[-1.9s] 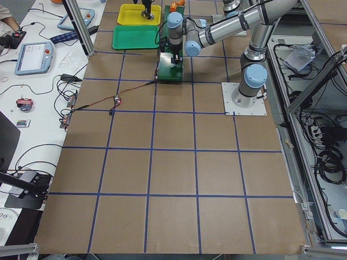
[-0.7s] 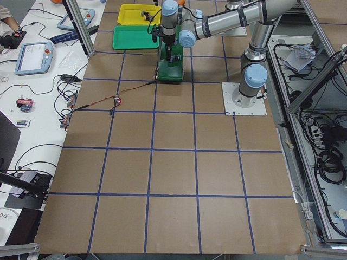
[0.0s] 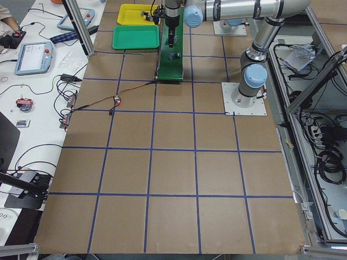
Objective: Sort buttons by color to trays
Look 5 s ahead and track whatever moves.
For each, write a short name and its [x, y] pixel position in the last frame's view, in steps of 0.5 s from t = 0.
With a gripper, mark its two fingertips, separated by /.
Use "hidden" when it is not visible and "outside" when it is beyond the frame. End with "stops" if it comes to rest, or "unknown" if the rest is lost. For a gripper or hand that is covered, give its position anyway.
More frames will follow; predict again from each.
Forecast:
dark push button with green cap: [173, 40] [173, 38] [173, 36] [173, 34] [173, 33] [171, 30] [166, 26] [150, 20] [147, 26] [144, 31] [143, 32]
dark push button with green cap: [175, 56] [175, 54] [175, 52] [175, 50] [175, 48] [175, 47] [175, 45] [175, 43] [175, 41] [175, 39] [175, 38]
robot's left gripper: [171, 48]/[172, 37] [169, 47]/[168, 35] [166, 41]/[165, 30] [161, 42]/[162, 31] [161, 42]/[161, 31] [162, 40]/[162, 28] stops
robot's right gripper: [169, 5]/outside [171, 13]/[173, 7] [171, 24]/[172, 17] [172, 31]/[172, 24] [172, 36]/[173, 29] [172, 35]/[172, 32] [164, 27]/[165, 25] [148, 23]/[149, 20] [144, 30]/[144, 27] [144, 32]/[144, 28] [144, 28]/[144, 20]

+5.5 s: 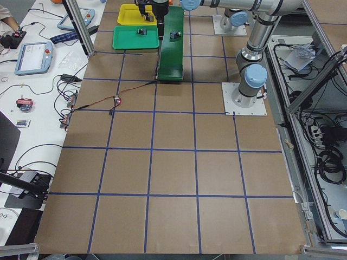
dark push button with green cap: [176, 36] [176, 34] [175, 32] [175, 30] [174, 28] [162, 29] [149, 30] [140, 32] [139, 34] stops
robot's right gripper: [157, 20]/[158, 12] [168, 24]/[169, 17] [171, 30]/[171, 23] [172, 33]/[172, 27] [172, 31]/[172, 29] [163, 24]/[163, 21] [146, 26]/[146, 23] [138, 32]/[138, 29] [137, 35]/[137, 33] [137, 29]/[138, 22] [148, 10]/[149, 4]

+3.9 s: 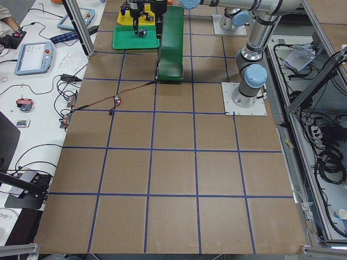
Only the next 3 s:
robot's right gripper: [137, 35]/[137, 32] [136, 32]/[137, 26] [143, 15]/[145, 9] [163, 2]/outside outside stops

